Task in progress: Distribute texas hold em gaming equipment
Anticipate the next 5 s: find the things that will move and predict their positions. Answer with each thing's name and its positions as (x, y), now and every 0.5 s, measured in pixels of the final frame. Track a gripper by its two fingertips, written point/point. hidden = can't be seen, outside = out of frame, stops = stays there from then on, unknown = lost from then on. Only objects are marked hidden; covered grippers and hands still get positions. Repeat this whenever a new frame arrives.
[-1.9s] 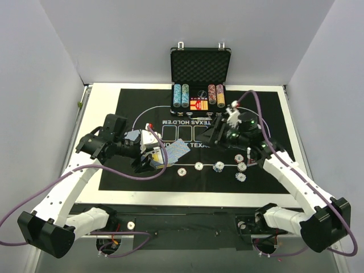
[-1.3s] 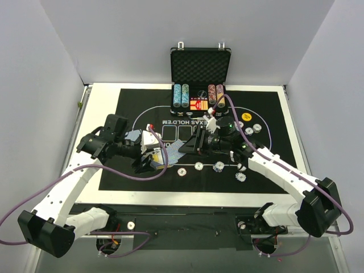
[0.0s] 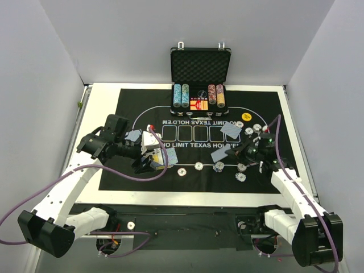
blue-backed playing card: (221, 153) (232, 155) (237, 154) (235, 158) (233, 158) (233, 158) hidden (233, 158) stops
right gripper: (225, 152)/(227, 152) (236, 154)/(238, 155) (241, 153)/(243, 155) (239, 158)/(242, 159) (229, 141)/(235, 144) (175, 150)/(181, 146) (164, 156)/(169, 150) (169, 154)/(173, 149) (174, 151)/(178, 146) (178, 151)/(181, 147) (182, 151)/(184, 148)

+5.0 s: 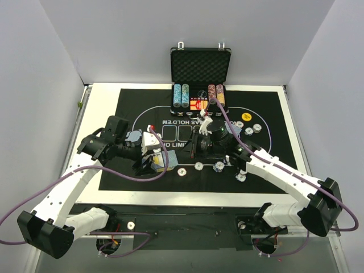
blue-backed playing card: (167, 158) (167, 158) (168, 158) (169, 157) (172, 156) (176, 155) (178, 155) (180, 154) (182, 153) (182, 154) (182, 151)
right gripper: (182, 151)/(184, 148) (173, 155)/(177, 151) (170, 155)/(173, 152) (172, 154)/(175, 152) (175, 153)/(177, 152) (179, 152)/(181, 151) (182, 152)/(183, 151) (184, 150)/(186, 150) (186, 150)/(188, 149) (188, 151)/(189, 151) (189, 148)/(191, 147)

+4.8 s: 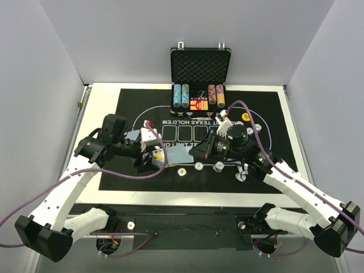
blue-backed playing card: (182, 154) (183, 144) (183, 131) (164, 103) (136, 126) (130, 136) stops
blue-backed playing card: (175, 155) (176, 155) (177, 154) (177, 154) (177, 154) (177, 154) (177, 154) (176, 154) (176, 154) (178, 153) (182, 151)
right gripper: (188, 152)/(190, 151) (191, 141)/(192, 140) (191, 127)/(193, 126) (170, 101)/(172, 100) (144, 121)/(145, 121) (144, 123)/(148, 126) (164, 108)/(170, 111) (179, 117)/(186, 117) (181, 144)/(186, 141) (181, 148)/(183, 146) (186, 146)/(188, 145)

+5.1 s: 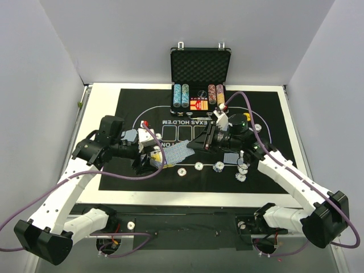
blue-backed playing card: (183, 150) (189, 145) (214, 123) (232, 126) (232, 125) (230, 128) hidden (230, 128) hidden hidden hidden
blue-backed playing card: (175, 154) (175, 154) (175, 154) (175, 154) (175, 154) (175, 154) (175, 154) (175, 154) (177, 152) (181, 151) (189, 148)
right gripper: (187, 146)/(188, 145) (194, 140)/(196, 139) (221, 120)/(223, 120) (238, 122)/(240, 123) (239, 121)/(241, 123) (230, 118)/(235, 121) (178, 142)/(184, 138) (174, 150)/(179, 147) (176, 152)/(178, 150) (180, 150)/(182, 149) (190, 147)/(191, 146)

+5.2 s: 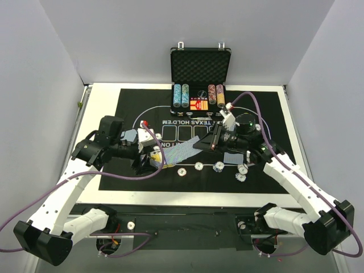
blue-backed playing card: (191, 147) (220, 145) (230, 151) (234, 157) stops
blue-backed playing card: (176, 154) (176, 154) (176, 154) (176, 154) (176, 154) (176, 154) (176, 154) (177, 155) (183, 154) (187, 154) (190, 153)
right gripper: (193, 146)/(195, 145) (222, 144)/(223, 144) (232, 150)/(234, 150) (237, 156)/(239, 157) (231, 142)/(237, 144) (179, 141)/(186, 136) (170, 149)/(175, 144) (172, 155)/(174, 153) (178, 154)/(180, 153) (185, 152)/(187, 151) (191, 151)/(193, 150)

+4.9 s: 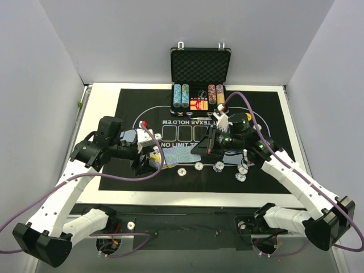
blue-backed playing card: (190, 154) (192, 147) (210, 127) hidden hidden hidden hidden hidden hidden (182, 135) (182, 135)
right gripper: (191, 152)/(192, 151) (194, 143)/(196, 143) (210, 124)/(212, 124) (193, 122)/(195, 121) (174, 131)/(176, 131) (165, 144)/(167, 142) (163, 146)/(166, 145) (164, 146)/(169, 143) (168, 135)/(175, 132) (175, 121)/(182, 117) (179, 131)/(187, 125)

